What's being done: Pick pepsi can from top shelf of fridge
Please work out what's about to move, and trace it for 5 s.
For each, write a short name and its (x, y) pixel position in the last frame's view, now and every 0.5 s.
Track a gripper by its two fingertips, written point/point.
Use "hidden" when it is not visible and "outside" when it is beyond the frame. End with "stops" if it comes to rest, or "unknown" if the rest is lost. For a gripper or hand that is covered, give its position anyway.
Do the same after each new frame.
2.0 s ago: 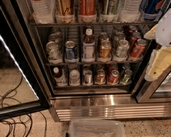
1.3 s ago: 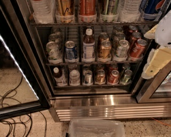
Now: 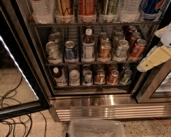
robot gripper with yellow fingers: (139, 69)/(156, 34) (140, 59)/(168, 32) (135, 48)/(167, 29) (132, 41)/(165, 23) (132, 41)/(165, 24) (135, 37)/(169, 22) (140, 31)/(168, 18) (139, 25)/(167, 12) (144, 20)/(170, 9) (151, 17)/(170, 9) (152, 15)/(170, 7)

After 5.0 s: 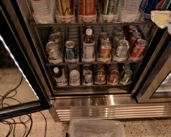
robot gripper with yellow fingers: (152, 15)/(170, 7) (148, 12)/(170, 5) (146, 11)/(169, 5) (144, 10)/(165, 4) (142, 8)/(163, 4) (140, 7)/(161, 4) (138, 6)/(160, 3) (139, 4)/(158, 3) (140, 4)/(158, 2) stops

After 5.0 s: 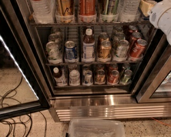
blue pepsi can: (152, 5) (150, 3) (147, 0) (157, 0) (166, 1) (164, 4) (162, 6) (149, 13) (133, 18) (120, 24) (111, 33)
robot gripper with yellow fingers: (141, 3)/(157, 2) (141, 2)/(157, 1) (141, 0)/(156, 0) (152, 0)/(164, 0) (164, 0)/(170, 0) (156, 0)/(169, 0) (151, 1)/(164, 0) (137, 10)/(147, 2) (121, 16)/(129, 7) (107, 23)/(114, 14) (98, 32)/(104, 22)

